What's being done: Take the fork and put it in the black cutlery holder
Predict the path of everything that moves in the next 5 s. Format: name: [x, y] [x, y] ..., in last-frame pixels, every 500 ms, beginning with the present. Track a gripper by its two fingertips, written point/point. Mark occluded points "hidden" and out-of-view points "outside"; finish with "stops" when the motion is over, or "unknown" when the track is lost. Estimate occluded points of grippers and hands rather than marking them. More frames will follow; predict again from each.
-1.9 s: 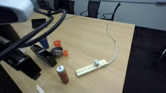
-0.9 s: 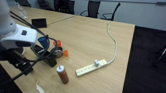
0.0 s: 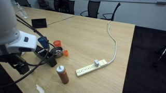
gripper: [23, 72]/[10, 62] [13, 76]/outside [13, 76]/outside [22, 76]/[11, 66] [25, 75]/[16, 66] [27, 79]/[19, 69] [31, 76]/[24, 67] [32, 75]/[25, 66] [30, 74]/[23, 66] [30, 75]/[22, 67] [29, 72]/[25, 68]

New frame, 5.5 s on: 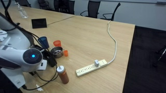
metal fork: hidden hidden hidden hidden [20, 52] [23, 46] [30, 40] [39, 38] [46, 38] [47, 41] [47, 44]
gripper: [28, 70]/[27, 69] [28, 69]/[27, 69] [28, 66]/[27, 65] [25, 63]/[25, 63] [21, 57]/[20, 57] [19, 46]/[18, 46] [23, 28]/[22, 28] [34, 30]/[33, 30] [42, 31]/[41, 31] [44, 35]/[43, 34] [44, 39]/[43, 38]

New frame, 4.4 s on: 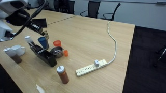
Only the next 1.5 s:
metal fork: [47, 40] [47, 44] [45, 48] [45, 52]
gripper: [44, 34]/[43, 34] [44, 38]/[43, 38] [44, 42]/[43, 41] [43, 46]/[41, 44]

